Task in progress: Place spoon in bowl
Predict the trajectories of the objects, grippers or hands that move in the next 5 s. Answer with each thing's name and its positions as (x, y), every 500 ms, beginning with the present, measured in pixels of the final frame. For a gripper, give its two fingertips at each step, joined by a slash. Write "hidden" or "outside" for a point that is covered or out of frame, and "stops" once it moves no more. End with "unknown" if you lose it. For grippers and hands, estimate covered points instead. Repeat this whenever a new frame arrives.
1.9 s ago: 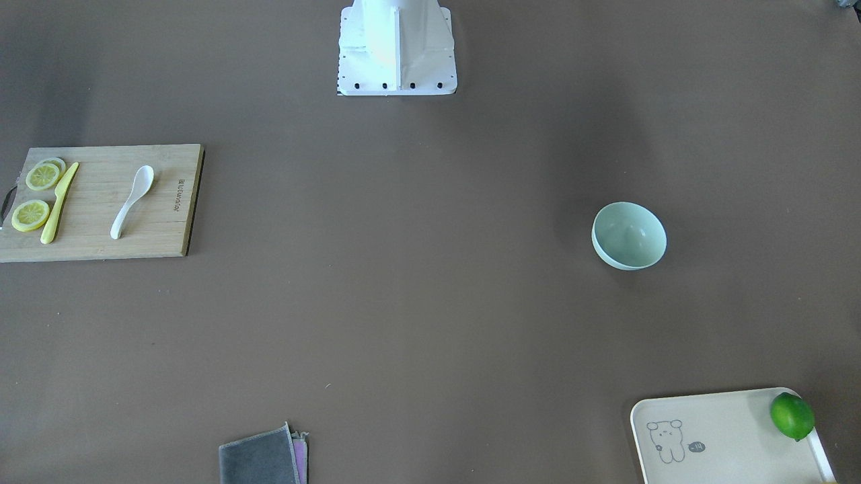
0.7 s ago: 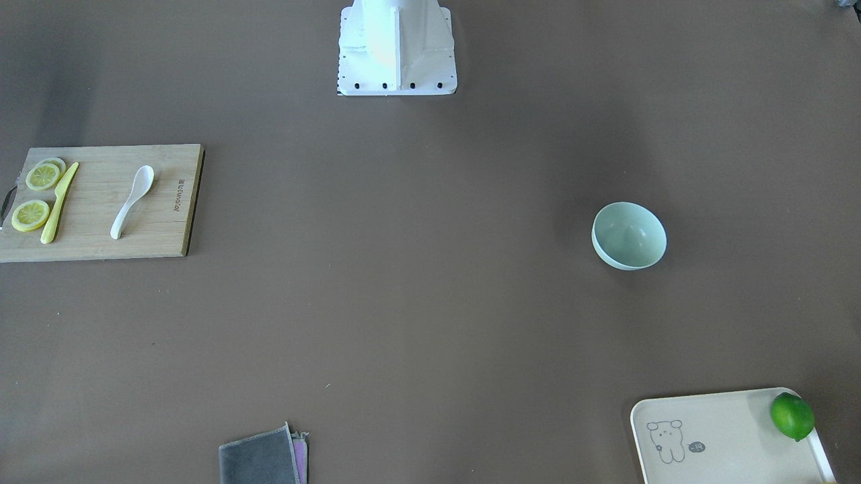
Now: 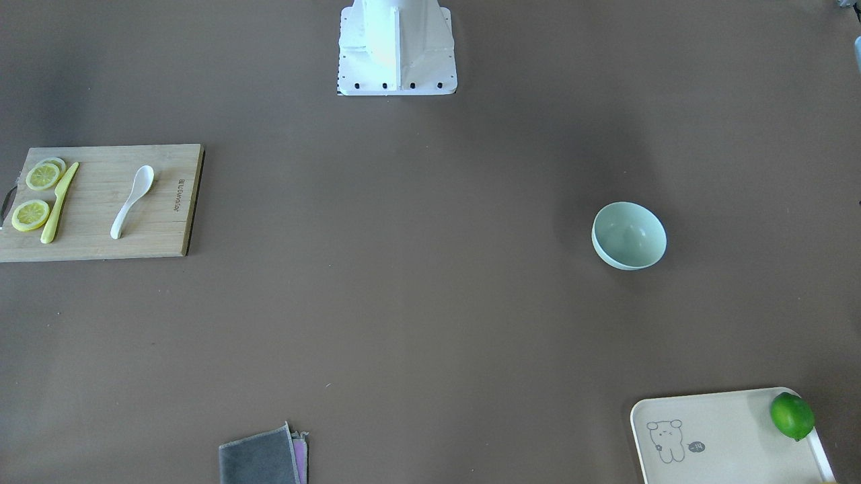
light green bowl: (628, 235) (628, 235) (628, 235) (628, 235) (595, 233) (542, 227) (485, 221) (427, 215) (404, 212) stops
robot's left gripper: outside (797, 247)/(749, 235) (695, 253)/(656, 241) (662, 253)/(637, 246) (631, 250)/(629, 249) (533, 237)/(530, 237) (448, 221)/(445, 221) (442, 222)/(430, 221) (571, 220)/(522, 212) (816, 223)/(761, 206) outside/(815, 204)
robot's right gripper: outside outside (23, 182)/outside (27, 182)/outside (28, 182)/outside (28, 182)/outside (28, 182)/outside (30, 182)/outside (36, 182)/outside (76, 188)/(26, 186) (119, 216)/(78, 212)

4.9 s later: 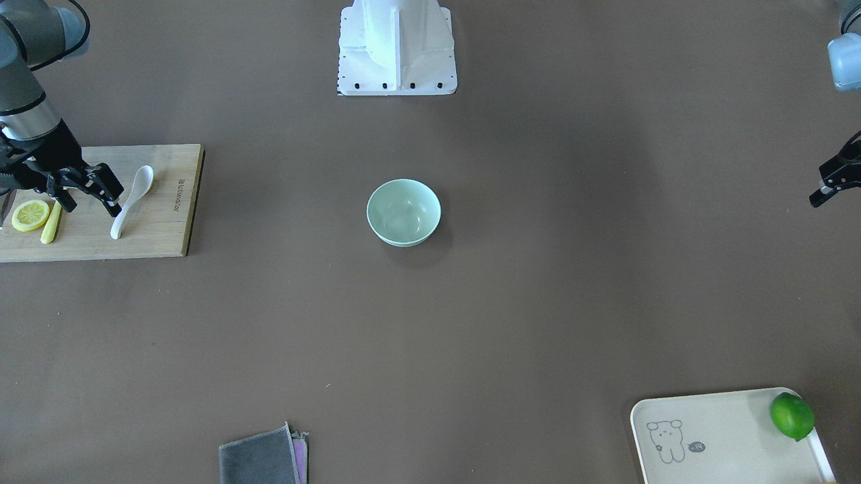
white spoon: (133, 199) (134, 198) (134, 197) (147, 194) (216, 191) (316, 195) (391, 200) (390, 210) (389, 221) stops
robot's left gripper: outside/(815, 204) outside/(816, 203) outside/(815, 201) outside/(815, 201) outside/(815, 202) outside/(814, 202) outside/(814, 200) outside/(814, 200) outside/(836, 197) outside outside
robot's right gripper: (115, 214)/(73, 210) (134, 222)/(100, 219) (133, 222)/(115, 220) (137, 216)/(129, 216) (227, 211)/(219, 209) (350, 209)/(343, 205) (383, 216)/(375, 211) (385, 198)/(350, 183) (248, 182)/(190, 174) (29, 169)/outside outside

